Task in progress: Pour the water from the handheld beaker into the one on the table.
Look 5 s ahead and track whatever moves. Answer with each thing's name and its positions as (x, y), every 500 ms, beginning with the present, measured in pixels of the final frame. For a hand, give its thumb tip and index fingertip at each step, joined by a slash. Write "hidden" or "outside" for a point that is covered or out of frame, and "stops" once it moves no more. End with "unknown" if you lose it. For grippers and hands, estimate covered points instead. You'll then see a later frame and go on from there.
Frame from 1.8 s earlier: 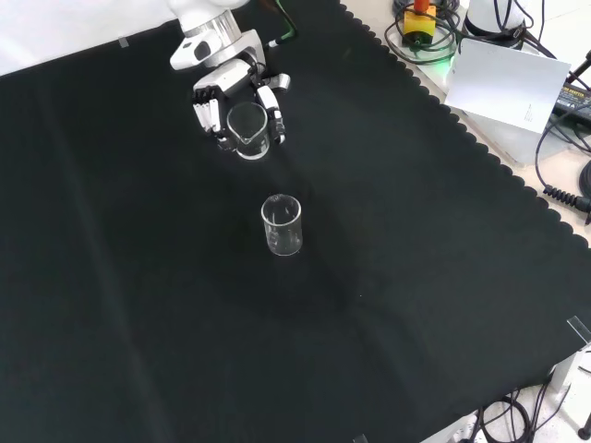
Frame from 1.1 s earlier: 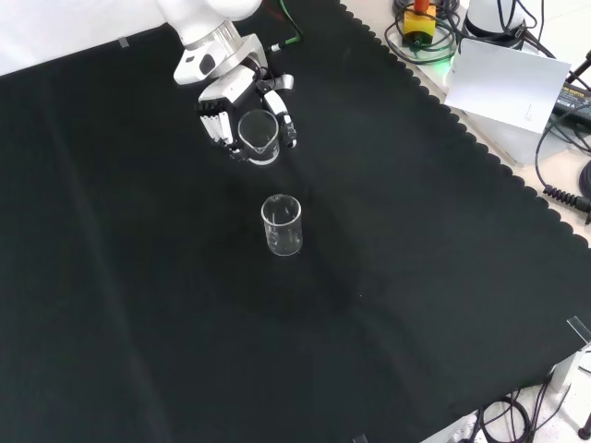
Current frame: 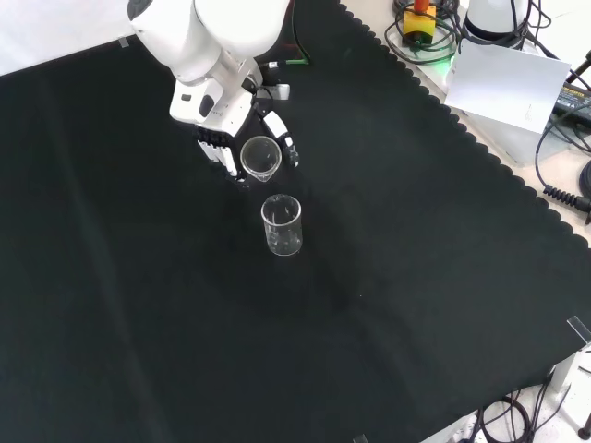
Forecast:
clear glass beaker: (261, 157) (266, 159) (271, 161) (274, 161) (275, 162) stops
five-fingered robot hand: (295, 165)/(246, 186) (300, 164)/(253, 187) (306, 163)/(259, 189) (309, 164)/(263, 190) (310, 166)/(265, 192) (311, 167)/(266, 193) stops

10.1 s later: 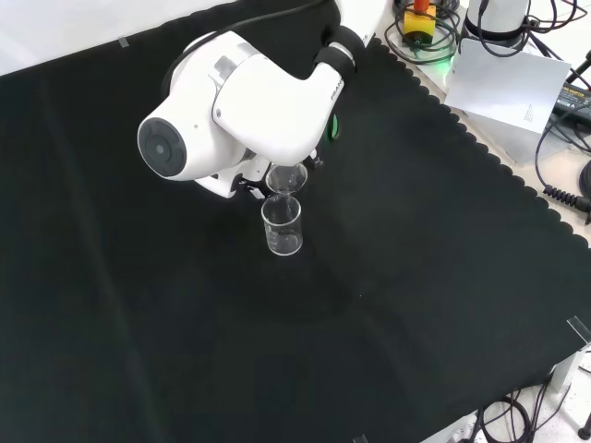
clear glass beaker: (284, 163) (285, 166) (285, 167) (285, 166) (286, 165) (286, 164) (286, 162) (285, 158) (285, 156) (286, 155) (284, 150)
five-fingered robot hand: (319, 165)/(273, 196) (320, 167)/(274, 198) (320, 167)/(275, 199) (321, 166)/(275, 198) (321, 164)/(275, 197) (321, 163)/(275, 196) (321, 162)/(275, 195) (320, 159)/(273, 191) (319, 157)/(272, 189) (320, 155)/(273, 187) (317, 152)/(270, 181)

